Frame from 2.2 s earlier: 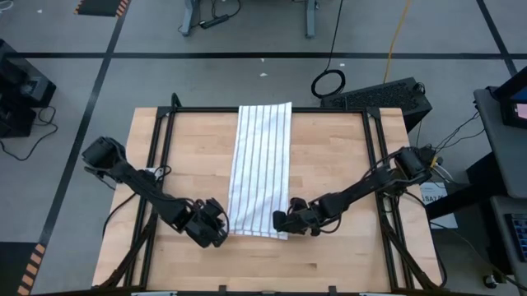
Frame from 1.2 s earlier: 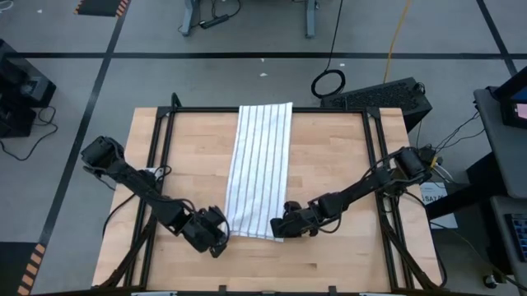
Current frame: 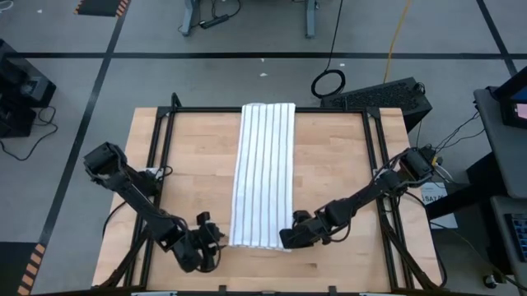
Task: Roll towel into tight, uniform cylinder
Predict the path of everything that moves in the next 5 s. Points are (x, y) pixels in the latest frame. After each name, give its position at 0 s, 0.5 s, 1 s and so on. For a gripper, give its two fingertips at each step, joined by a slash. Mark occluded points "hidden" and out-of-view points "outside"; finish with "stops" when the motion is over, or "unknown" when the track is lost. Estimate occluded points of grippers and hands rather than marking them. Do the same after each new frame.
robot's left gripper: (226, 236)/(227, 246) (232, 234)/(234, 244) (232, 234)/(234, 244) (230, 238)/(232, 248) (232, 239)/(232, 250) (238, 240)/(237, 251) (240, 242)/(239, 253) (241, 240)/(241, 248) (240, 244)/(240, 245) (241, 247)/(241, 248) (240, 242)/(240, 256)

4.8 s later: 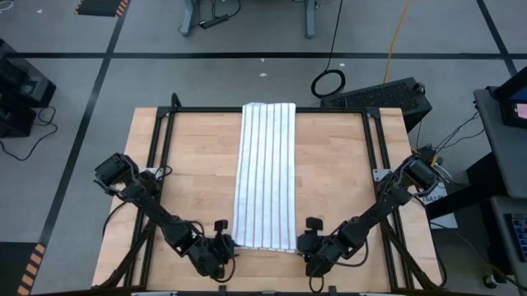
robot's left gripper: (240, 247)/(239, 255) (242, 240)/(241, 253) (238, 243)/(238, 246) (237, 247)/(237, 247) (238, 251)/(238, 251) (238, 250)/(238, 250) (237, 258)/(237, 259) (241, 257)/(241, 257) (241, 256)/(241, 256) (241, 253)/(241, 254) (239, 251)/(239, 251)
robot's right gripper: (297, 253)/(297, 243) (292, 253)/(292, 248) (291, 253)/(291, 252) (290, 256)/(290, 256) (291, 265)/(292, 257) (293, 270)/(295, 258) (294, 263)/(294, 253) (294, 262)/(294, 252) (292, 259)/(293, 249) (290, 253)/(290, 243) (295, 261)/(296, 250)

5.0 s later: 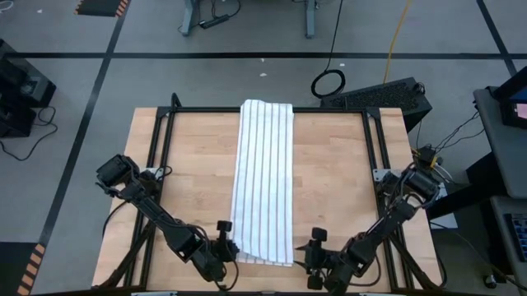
robot's right gripper: (295, 261)/(296, 250) (290, 271)/(291, 260) (284, 271)/(286, 261) (280, 266)/(282, 258) (283, 261)/(283, 260) (284, 267)/(285, 262) stops

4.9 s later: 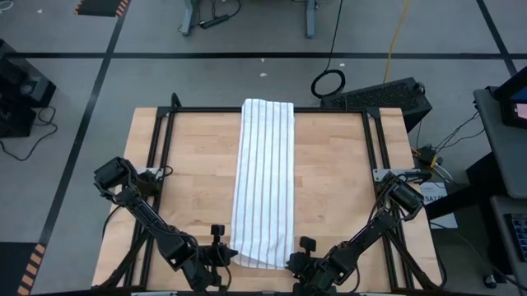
robot's left gripper: (238, 253)/(238, 253) (238, 253)/(238, 253) (238, 253)/(238, 253) (238, 253)/(238, 253) (238, 253)/(238, 253) (238, 253)/(238, 253) (241, 257)/(241, 258) (241, 257)/(240, 259) (238, 253)/(237, 262) (233, 246)/(233, 255) (237, 263)/(236, 272)
robot's right gripper: (286, 267)/(287, 264) (286, 270)/(287, 262) (288, 270)/(288, 268) (289, 272)/(290, 265) (289, 271)/(290, 265) (291, 267)/(291, 267) (297, 271)/(297, 271) (298, 273)/(298, 272) (296, 275)/(296, 275) (300, 283)/(300, 278) (293, 275)/(293, 271)

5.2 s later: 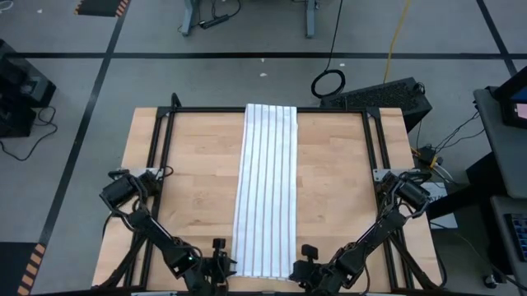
robot's left gripper: (236, 265)/(235, 273) (234, 266)/(232, 275) (240, 238)/(240, 246) (237, 220)/(236, 229) (247, 159)/(247, 167) (243, 146)/(244, 153) (244, 155)/(246, 161) (241, 139)/(244, 144) (242, 137)/(245, 143) (242, 151)/(244, 156) (251, 175)/(250, 182)
robot's right gripper: (289, 278)/(289, 277) (288, 278)/(288, 278) (277, 246)/(277, 246) (275, 213)/(275, 213) (290, 171)/(290, 171) (289, 155)/(289, 155) (282, 133)/(282, 133) (285, 134)/(285, 134) (286, 117)/(286, 117) (295, 145)/(295, 145) (299, 176)/(299, 176)

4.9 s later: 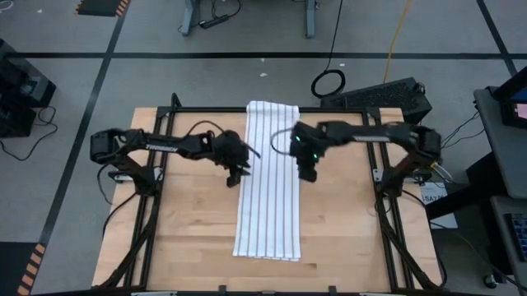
robot's left gripper: (250, 169)/(250, 175) (251, 204)/(249, 212) (234, 242)/(231, 250) (236, 246)/(231, 263) (238, 248)/(234, 260) (247, 239)/(244, 250) (254, 232)/(252, 244) (259, 224)/(258, 236) (261, 224)/(261, 235) (252, 218)/(254, 229) (256, 219)/(258, 230)
robot's right gripper: (298, 169)/(298, 169) (289, 191)/(289, 191) (277, 201)/(277, 201) (278, 212)/(278, 212) (283, 226)/(283, 226) (302, 256)/(301, 250) (302, 262)/(298, 248) (302, 261)/(299, 247) (302, 268)/(297, 254) stops

